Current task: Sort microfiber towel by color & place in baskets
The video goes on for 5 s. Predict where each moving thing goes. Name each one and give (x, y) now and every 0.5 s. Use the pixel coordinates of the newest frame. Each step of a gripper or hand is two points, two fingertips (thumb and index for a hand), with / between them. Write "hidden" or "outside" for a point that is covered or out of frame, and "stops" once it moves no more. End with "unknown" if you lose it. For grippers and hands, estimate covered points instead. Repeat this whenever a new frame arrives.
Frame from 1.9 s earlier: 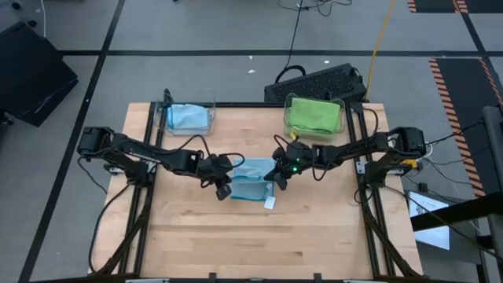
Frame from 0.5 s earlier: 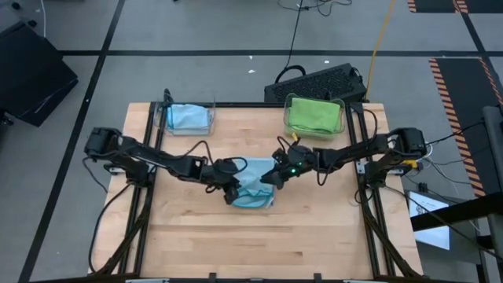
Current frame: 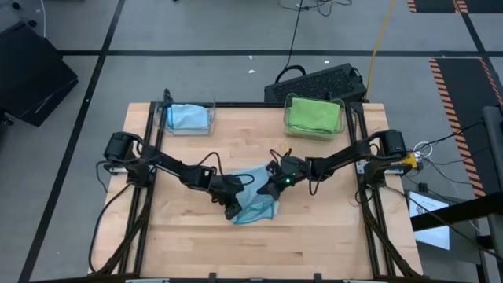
robot's left gripper: (241, 209)/(241, 210) (246, 193)/(246, 194) (237, 184)/(238, 185) (239, 178)/(240, 179) (241, 180)/(242, 181) (241, 176)/(242, 177) (246, 177)/(246, 178) (249, 207)/(250, 208) (248, 203)/(249, 204) (227, 163)/(231, 170) (229, 156)/(232, 167)
robot's right gripper: (257, 192)/(258, 191) (264, 213)/(265, 212) (272, 218)/(272, 217) (255, 199)/(255, 198) (254, 210)/(254, 210) (265, 213)/(265, 213) (263, 198)/(263, 197) (279, 181)/(279, 181) (281, 182)/(282, 182) (273, 163)/(275, 160) (274, 162)/(276, 159)

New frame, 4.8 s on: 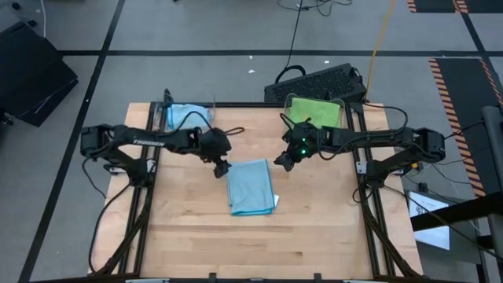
blue microfiber towel with tag: (251, 187) (251, 188) (251, 189) (251, 189) (251, 189) (251, 189) (248, 187) (250, 167) (249, 146) (252, 167) (254, 180)
robot's left gripper: (227, 155)/(231, 166) (228, 161)/(231, 172) (228, 170)/(229, 175) (228, 173)/(228, 174) (228, 173)/(228, 174) (229, 173)/(229, 173) (230, 169)/(230, 169) (235, 152)/(235, 152) (235, 131)/(236, 132) (233, 170)/(233, 170) (234, 190)/(234, 190)
robot's right gripper: (274, 162)/(276, 160) (274, 158)/(277, 156) (273, 152)/(276, 150) (257, 166)/(260, 158) (260, 166)/(260, 157) (261, 169)/(260, 160) (261, 164)/(261, 164) (263, 151)/(263, 151) (264, 126)/(264, 126) (269, 168)/(269, 168) (271, 190)/(271, 190)

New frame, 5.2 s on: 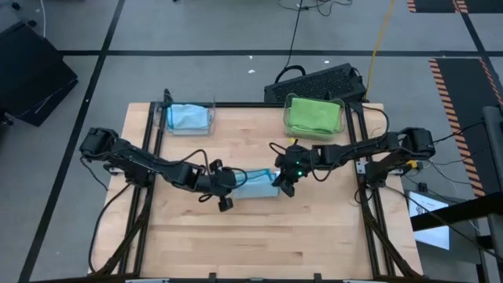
blue microfiber towel with tag: (255, 183) (253, 180) (250, 178) (253, 185) (256, 192) (258, 196) (258, 187) (259, 179) stops
robot's left gripper: (236, 186)/(236, 187) (234, 177)/(234, 177) (234, 178)/(234, 178) (237, 204)/(237, 204) (238, 206)/(238, 206) (241, 175)/(241, 175) (240, 151)/(240, 151) (236, 176)/(236, 177) (238, 180)/(239, 180) (241, 178)/(241, 178) (241, 171)/(242, 173)
robot's right gripper: (272, 185)/(272, 185) (268, 171)/(268, 170) (268, 174)/(268, 174) (274, 202)/(274, 202) (277, 205)/(277, 205) (270, 178)/(270, 178) (272, 152)/(272, 152) (274, 172)/(274, 172) (278, 175)/(278, 175) (277, 174)/(277, 173) (278, 171)/(278, 170)

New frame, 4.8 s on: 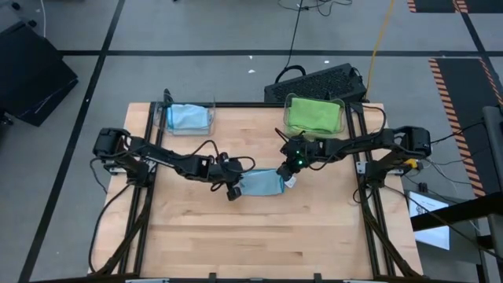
blue microfiber towel with tag: (260, 182) (259, 181) (259, 179) (259, 178) (259, 178) (260, 176) (260, 176) (260, 176) (260, 176) (258, 173) (256, 171)
robot's left gripper: (242, 177)/(242, 179) (241, 167)/(243, 171) (239, 154)/(243, 160) (252, 173)/(253, 174) (247, 174)/(248, 174) (249, 167)/(250, 168) (252, 177)/(253, 178) (251, 179)/(252, 179) (251, 180)/(251, 180) (251, 180)/(252, 180) (249, 162)/(250, 166)
robot's right gripper: (278, 172)/(278, 172) (277, 170)/(279, 168) (280, 166)/(283, 164) (268, 177)/(270, 175) (274, 178)/(275, 177) (287, 176)/(295, 177) (274, 185)/(287, 188) (270, 186)/(282, 189) (269, 178)/(278, 182) (274, 172)/(274, 172) (266, 170)/(267, 170)

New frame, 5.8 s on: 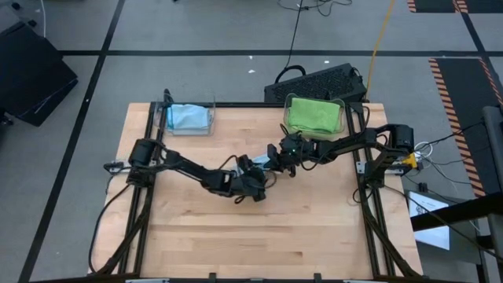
blue microfiber towel with tag: (254, 167) (252, 165) (250, 166) (246, 160) (217, 133) (193, 122) (186, 104) (187, 103) (190, 106) stops
human hand: outside outside outside outside outside outside outside outside (141, 278)/(144, 268) (144, 276)/(150, 264) (147, 276)/(153, 263)
robot's left gripper: (262, 164)/(269, 179) (253, 158)/(258, 170) (255, 165)/(255, 166) (246, 154)/(247, 155) (219, 126)/(219, 126) (194, 111)/(195, 111) (184, 91)/(185, 92) (186, 86)/(186, 87) (191, 94)/(191, 94) (196, 95)/(196, 95) (197, 95)/(197, 95)
robot's right gripper: (263, 166)/(264, 167) (263, 167)/(264, 167) (262, 165)/(264, 168) (268, 157)/(276, 163) (277, 151)/(282, 156) (279, 150)/(283, 153) (283, 153)/(286, 155) (281, 149)/(286, 154) (280, 144)/(285, 150) (279, 143)/(285, 149) (278, 150)/(284, 156)

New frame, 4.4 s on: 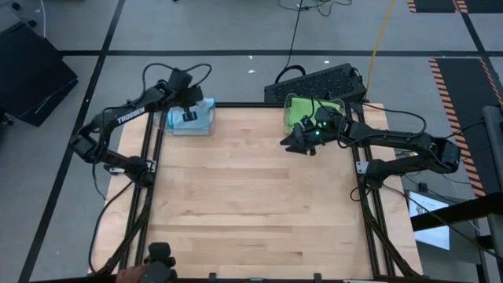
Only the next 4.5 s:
blue microfiber towel with tag: (191, 110) (193, 108) (193, 113) (193, 118) (192, 120) (191, 122) stops
robot's left gripper: (195, 97)/(195, 97) (196, 92)/(196, 93) (198, 104)/(199, 104) (199, 110)/(200, 114) (195, 99)/(197, 109) (193, 113)/(196, 122) (201, 114)/(205, 119) (193, 108)/(194, 108) (192, 125)/(192, 125) (193, 118)/(193, 118)

